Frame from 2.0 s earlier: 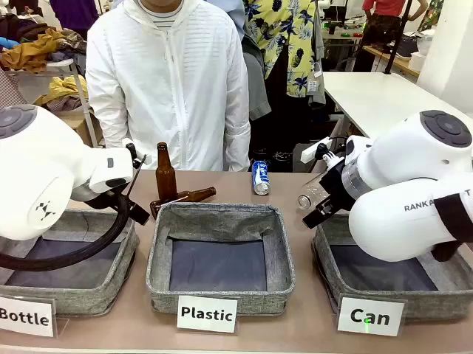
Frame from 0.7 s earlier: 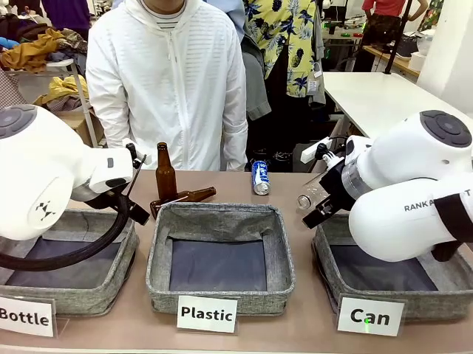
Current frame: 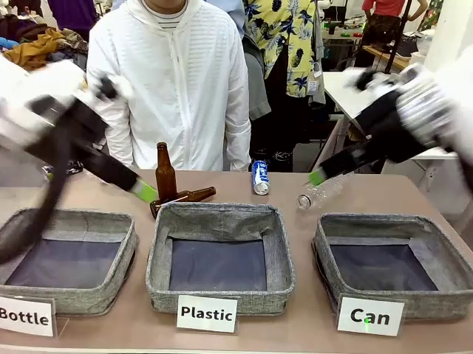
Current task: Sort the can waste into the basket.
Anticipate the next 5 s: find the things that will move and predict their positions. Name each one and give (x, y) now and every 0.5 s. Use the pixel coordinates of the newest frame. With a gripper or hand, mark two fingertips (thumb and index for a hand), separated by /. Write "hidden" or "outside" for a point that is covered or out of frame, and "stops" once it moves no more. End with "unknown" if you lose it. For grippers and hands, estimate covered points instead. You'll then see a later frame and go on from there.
large clear plastic bottle: (326, 186) (326, 186) (326, 186) (326, 186) (325, 183) (324, 175) (294, 169) (247, 205) (229, 231) (219, 252) (216, 258)
hand on the right: outside outside outside (294, 160)/(314, 164) (301, 176)/(334, 187) (309, 168)/(332, 180) (280, 170)/(293, 169) (237, 199)/(237, 209) (229, 195)/(227, 205) (230, 180)/(228, 187) (225, 174)/(227, 181)
robot's left gripper: (145, 191)/(129, 181) outside outside outside outside (52, 141)/(26, 145) (46, 152)/(17, 144) (51, 157)/(25, 146) (45, 164)/(38, 148) (59, 169)/(55, 156) (68, 178)/(63, 166)
robot's right gripper: (344, 171)/(317, 176) (472, 149)/(458, 125) outside outside stops

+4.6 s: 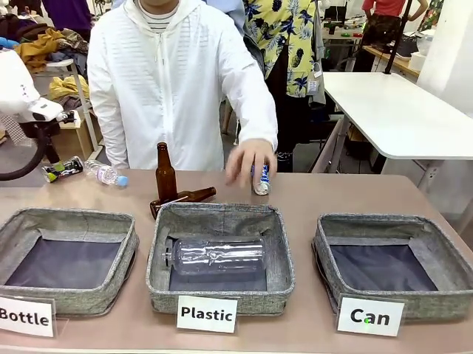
large clear plastic bottle: (217, 257) (216, 259) (216, 263) (215, 273) stops
small plastic bottle with blue cap: (105, 173) (105, 173) (105, 173) (105, 173) (105, 173) (105, 173) (105, 173) (106, 173) (106, 166) (106, 153) (134, 158)
black can: (63, 170) (63, 169) (63, 169) (61, 166) (42, 147) (16, 122) hidden hidden hidden (62, 191) hidden
hand on the left: outside outside outside outside outside outside outside (117, 169)/(103, 182) (115, 160)/(104, 175) (113, 144)/(107, 162) (137, 148)/(137, 167)
hand on the right: (230, 177)/(228, 184) (224, 173)/(226, 180) (220, 170)/(225, 178) outside outside outside outside outside outside outside outside
robot's left gripper: (60, 171)/(56, 159) (69, 179)/(64, 168) (69, 178)/(68, 176) (66, 174)/(66, 174) (53, 159)/(50, 155) outside/(0, 133) outside outside outside (51, 210)/(58, 198) (28, 191)/(32, 181)

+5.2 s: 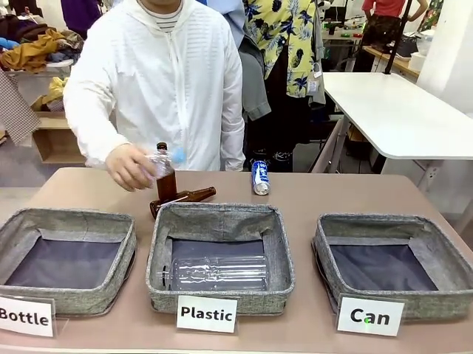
small plastic bottle with blue cap: (152, 165) (190, 203) (197, 233) (195, 248) stops
black can: hidden hidden hidden (24, 184) (125, 199) (251, 217) (378, 235) (406, 250) (409, 264) (407, 269) (402, 272)
hand on the left: (153, 154)/(157, 174) (200, 190)/(200, 214) (192, 184)/(184, 204) (148, 134)/(146, 142) outside outside outside outside outside outside outside
robot's left gripper: outside outside outside (19, 198)/(22, 186) (176, 243)/(182, 226) (386, 262)/(380, 245) (414, 244)/(407, 229) (426, 249)/(416, 227) (419, 246)/(408, 214) (409, 229)/(393, 188) (383, 251)/(363, 211)

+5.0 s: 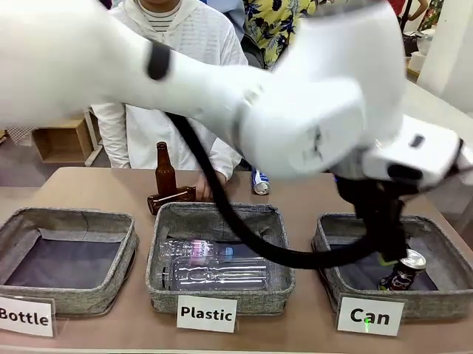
brown glass bottle: (180, 198) (148, 213) (116, 227) (96, 236) (93, 238) (91, 240) stops
hand on the left: outside outside outside outside outside outside outside outside outside (160, 167)/(154, 181) (168, 174)/(161, 184)
hand on the right: (194, 189)/(198, 200) (161, 200)/(167, 211) (127, 211)/(135, 222) (124, 211)/(132, 222) (165, 194)/(171, 204) (206, 178)/(211, 186) outside outside outside outside outside
robot's left gripper: (383, 251)/(363, 211) (246, 156)/(236, 140) (241, 195)/(235, 171) (290, 231)/(281, 200) (276, 213)/(268, 186) (174, 159)/(175, 151) (33, 139)/(49, 155) outside/(4, 169) outside/(20, 161) stops
robot's right gripper: outside outside outside outside outside (466, 201)/outside (372, 189)/(391, 154) (364, 191)/(373, 160) (364, 192)/(375, 160) (364, 192)/(375, 160) (324, 170)/(311, 152)

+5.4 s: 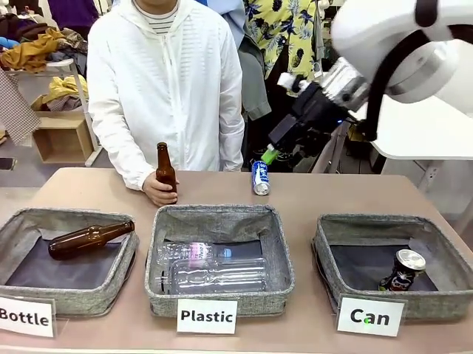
blue can: (260, 178) (260, 178) (260, 178) (260, 178) (260, 178) (260, 178) (260, 178) (303, 190) (346, 203) (389, 215) (383, 220)
brown glass bottle: (166, 176) (137, 154) (102, 187) (65, 256) (62, 271) (50, 274) (43, 277) stops
hand on the left: (178, 182)/(171, 188) (150, 165)/(138, 165) (104, 199)/(90, 201) (64, 239)/(40, 265) (69, 257)/(43, 277) (83, 193)/(68, 201) (133, 130)/(135, 135) outside outside outside outside
robot's left gripper: outside/(17, 162) outside/(17, 162) outside outside outside outside outside outside/(3, 176) (61, 188)/(73, 203) stops
robot's right gripper: (288, 168)/(263, 161) (283, 157)/(256, 145) (272, 165)/(246, 150) (271, 175)/(245, 164) (269, 180)/(244, 170) (265, 182)/(249, 176) (263, 184)/(252, 180) (274, 162)/(262, 158) (331, 170)/(317, 167) (389, 219)/(385, 224) (384, 218)/(378, 224)

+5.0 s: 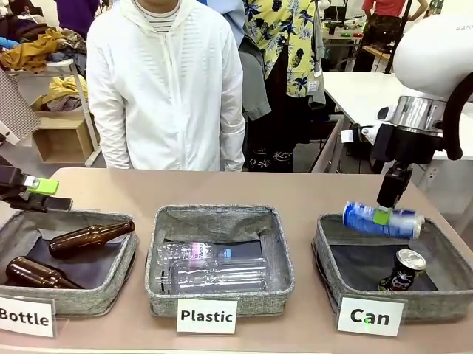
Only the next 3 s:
blue can: (383, 220) (351, 254) (350, 262) stops
robot's right gripper: (384, 218)/(378, 224) (376, 211)/(364, 215) (345, 183)/(348, 152) (324, 178)/(337, 148) (328, 176)/(342, 145) stops

